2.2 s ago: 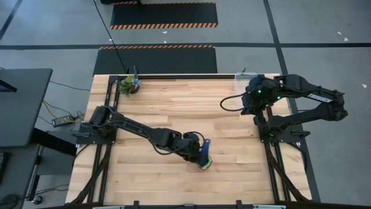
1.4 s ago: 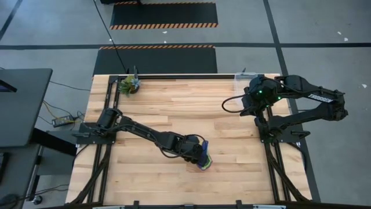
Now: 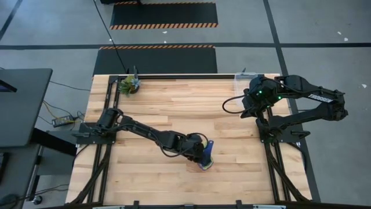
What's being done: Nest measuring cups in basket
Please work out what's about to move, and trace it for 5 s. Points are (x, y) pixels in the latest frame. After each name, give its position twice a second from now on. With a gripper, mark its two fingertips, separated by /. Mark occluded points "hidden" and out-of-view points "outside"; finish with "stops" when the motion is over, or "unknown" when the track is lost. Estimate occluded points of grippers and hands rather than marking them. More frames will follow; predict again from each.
robot's left gripper: (202, 158)/(203, 159) (202, 156)/(205, 157) (203, 156)/(206, 157) (205, 152)/(206, 154) (183, 146)/(184, 149) (188, 147)/(188, 150) (189, 150)/(189, 153) (190, 153)/(189, 156) (190, 153)/(189, 157) (187, 163)/(187, 166) (196, 170)/(197, 173)
robot's right gripper: (241, 118)/(241, 118) (241, 118)/(241, 118) (241, 118)/(241, 118) (240, 119)/(240, 119) (241, 130)/(241, 130) (228, 147)/(228, 147) (219, 157)/(219, 157) (217, 157)/(217, 157) (210, 150)/(210, 150) (211, 148)/(211, 148) (206, 143)/(206, 143)

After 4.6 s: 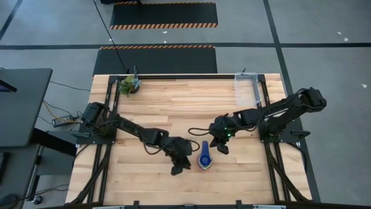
blue measuring cup: (205, 155) (205, 155) (205, 155) (207, 152) (209, 151) (210, 153) (212, 158) (213, 162) stops
robot's left gripper: (190, 166)/(190, 169) (196, 170)/(197, 172) (197, 169)/(198, 171) (197, 161)/(199, 163) (197, 154)/(199, 156) (197, 148)/(199, 150) (197, 142)/(199, 144) (198, 137)/(200, 139) (196, 140)/(196, 143) (171, 145)/(171, 149) (156, 145)/(155, 149)
robot's right gripper: (210, 147)/(210, 147) (205, 141)/(205, 141) (202, 135)/(202, 135) (201, 141)/(201, 141) (202, 144)/(202, 144) (208, 146)/(208, 146) (212, 152)/(212, 152) (215, 158)/(215, 158) (216, 149)/(216, 149) (223, 150)/(223, 150) (216, 152)/(215, 149)

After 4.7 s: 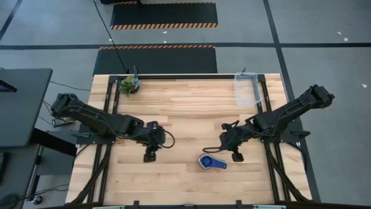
robot's left gripper: (163, 145)/(162, 148) (154, 145)/(153, 149) (153, 147)/(153, 150) (153, 146)/(153, 150) (153, 146)/(153, 150) (153, 146)/(153, 150) (154, 147)/(154, 150) (159, 148)/(159, 152) (162, 149)/(162, 153) stops
robot's right gripper: (220, 150)/(219, 150) (215, 154)/(214, 148) (218, 158)/(215, 151) (221, 164)/(218, 156) (221, 164)/(217, 156) (216, 160)/(214, 152) (216, 161)/(216, 153) (215, 173)/(217, 165) (215, 178)/(216, 169) (214, 178)/(214, 168) (212, 180)/(213, 170)

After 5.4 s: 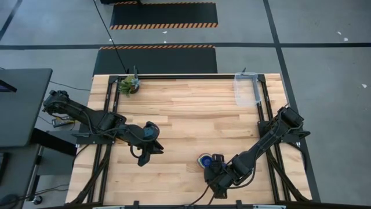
robot's right gripper: (210, 186)/(210, 172) (210, 184)/(209, 169) (212, 177)/(208, 163) (215, 176)/(209, 163) (213, 174)/(208, 162) (214, 175)/(209, 163) (214, 173)/(209, 161) stops

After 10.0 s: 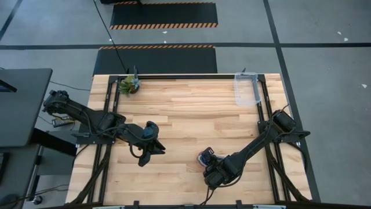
robot's right gripper: (211, 166)/(209, 163) (212, 167)/(209, 164) (211, 165)/(209, 162) (210, 163)/(209, 161) (211, 163)/(208, 159) (213, 161)/(209, 157) (216, 164)/(212, 159) (221, 167)/(217, 162) (221, 164)/(218, 159) (221, 168)/(218, 163) (218, 169)/(217, 163)

